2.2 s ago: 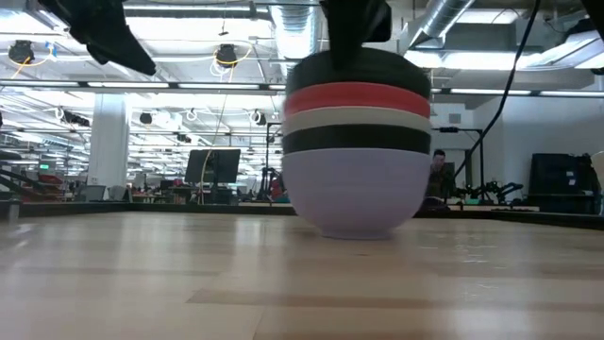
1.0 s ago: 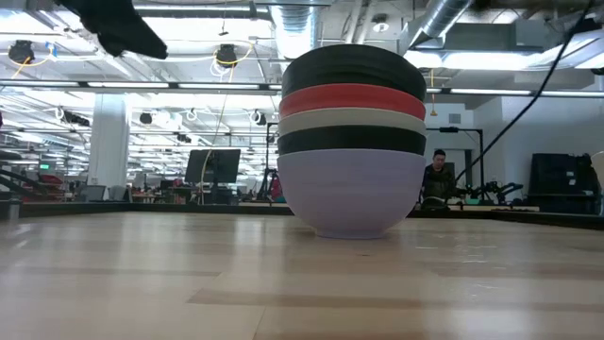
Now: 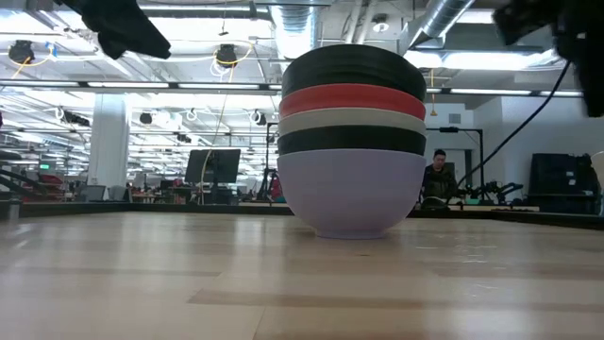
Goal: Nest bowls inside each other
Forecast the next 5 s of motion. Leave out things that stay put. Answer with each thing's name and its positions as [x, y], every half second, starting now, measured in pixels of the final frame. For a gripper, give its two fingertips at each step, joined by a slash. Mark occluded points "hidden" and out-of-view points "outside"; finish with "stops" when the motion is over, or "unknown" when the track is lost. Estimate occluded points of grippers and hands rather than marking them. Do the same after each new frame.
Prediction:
cream ribbed bowl: [600, 176] [600, 176] [600, 176] [600, 176] [589, 105] [578, 34] [392, 23] [355, 46] [360, 68] [366, 89] [372, 100]
black ribbed bowl: [354, 96] [354, 96] [354, 96] [354, 96] [354, 96] [354, 96] [354, 96] [353, 109] [358, 109] [364, 109] [370, 107]
red bowl: [352, 130] [352, 130] [352, 130] [352, 130] [352, 130] [352, 130] [352, 130] [352, 130] [357, 130] [363, 130] [369, 128]
beige bowl: [352, 152] [352, 152] [352, 152] [352, 152] [352, 152] [352, 152] [352, 152] [352, 152] [357, 152] [363, 152] [369, 151]
black bowl: [352, 169] [352, 169] [352, 169] [352, 169] [352, 169] [352, 169] [352, 169] [352, 169] [357, 169] [363, 169] [369, 168]
lavender bowl: [351, 193] [351, 193] [351, 193] [351, 193] [351, 193] [351, 193] [351, 193] [351, 193] [357, 193] [362, 193] [368, 192]
robot's left gripper: [171, 57]/[170, 50] [176, 74]/[177, 67] [186, 80]/[188, 73] [188, 79]/[190, 72] [188, 78]/[191, 72] [189, 77]/[191, 71] stops
robot's right gripper: [599, 118]/[597, 116] outside outside outside outside outside [407, 47]/[407, 47] [366, 73]/[366, 74] [364, 80]/[364, 81] [380, 92]/[382, 95] [383, 71]/[385, 75]

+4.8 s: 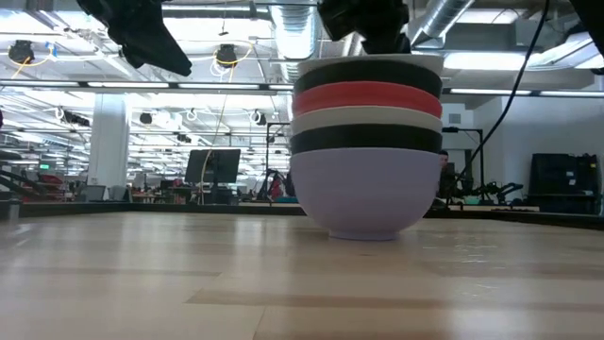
cream ribbed bowl: [369, 102] [375, 98] [380, 94] [380, 93] [380, 92] [380, 89] [380, 84] [380, 79] stops
black ribbed bowl: [367, 109] [374, 105] [380, 102] stops
red bowl: [366, 129] [373, 126] [379, 124] stops
beige bowl: [366, 152] [373, 149] [379, 147] stops
black bowl: [366, 169] [373, 167] [379, 166] stops
lavender bowl: [365, 193] [373, 192] [379, 192] stops
robot's left gripper: [191, 75]/[191, 70] [196, 70]/[196, 65] [196, 70]/[196, 65] [196, 70]/[196, 65] [196, 70]/[196, 65] [195, 71]/[195, 67] [193, 72]/[193, 67] [193, 73]/[193, 67] [191, 75]/[190, 70] outside outside
robot's right gripper: [382, 80]/[383, 84] [399, 85]/[401, 89] [385, 74]/[390, 86] [380, 65]/[387, 79] [384, 67]/[386, 72] [385, 75]/[386, 77] [378, 77]/[378, 77] [373, 85]/[373, 86] [366, 61]/[367, 63] outside outside

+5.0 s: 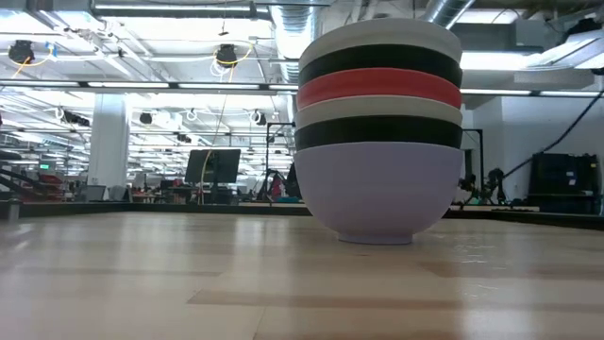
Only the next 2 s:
robot's left gripper: outside outside [160, 6]/outside [178, 109]/[179, 101] [169, 146]/[172, 140]
robot's right gripper: outside outside outside [471, 50]/[470, 51] [468, 93]/[466, 93]

